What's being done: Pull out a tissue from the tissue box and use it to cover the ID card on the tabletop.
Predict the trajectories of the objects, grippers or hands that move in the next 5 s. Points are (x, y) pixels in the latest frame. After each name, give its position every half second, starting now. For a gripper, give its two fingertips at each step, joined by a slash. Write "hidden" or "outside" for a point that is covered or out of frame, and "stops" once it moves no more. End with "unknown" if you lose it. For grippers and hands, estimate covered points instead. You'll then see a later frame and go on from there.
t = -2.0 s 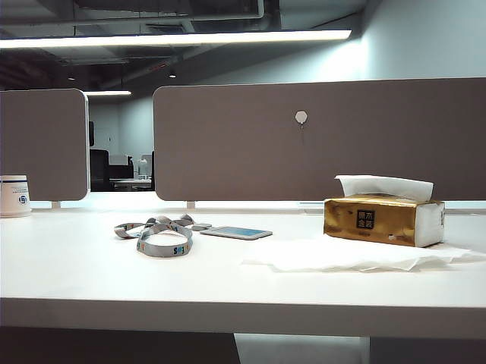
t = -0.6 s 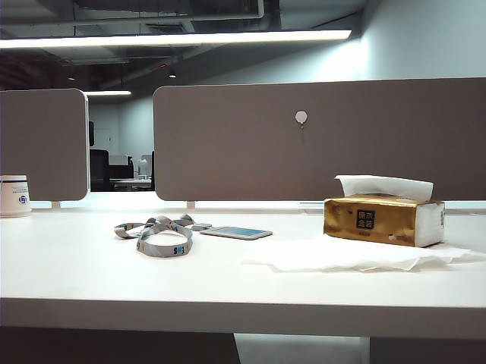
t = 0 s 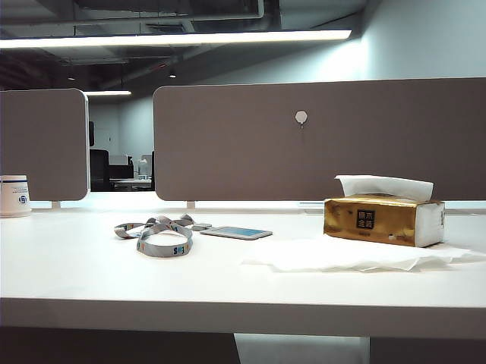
robot's right gripper: outside outside outside outside outside (474, 2)/(474, 3) (410, 91)/(429, 93) (417, 140)/(440, 134) (405, 175)/(430, 166) (413, 169)/(424, 165) (406, 172)/(433, 162)

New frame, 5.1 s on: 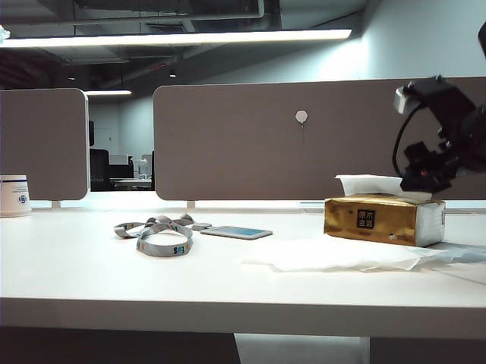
white tissue sheet: (386, 187) (386, 180) (389, 153) (333, 106) (279, 104) (277, 171) (265, 184) (248, 198) (241, 212) (244, 227) (243, 228)
gold tissue box: (384, 220) (386, 219) (392, 218) (395, 218) (392, 224) stops
robot's right gripper: (403, 187)/(429, 177) (414, 183)/(423, 180) (400, 104)/(401, 103) (359, 44)/(360, 44) (292, 59)/(292, 59) (285, 136)/(285, 136) (271, 148)/(272, 148) (261, 166)/(261, 166) (257, 171)/(257, 171) (247, 172)/(263, 169) (258, 110)/(259, 110)

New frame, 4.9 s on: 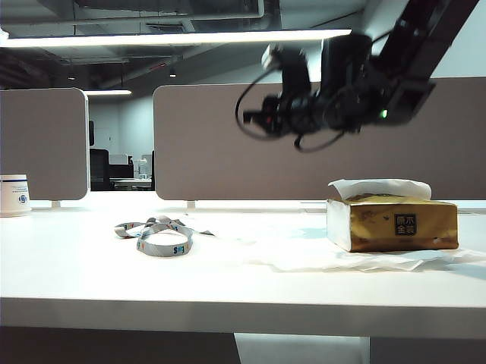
robot's right gripper: (255, 119)/(255, 119) (306, 63)/(307, 63) (378, 7)/(379, 7) outside outside outside outside outside outside outside outside

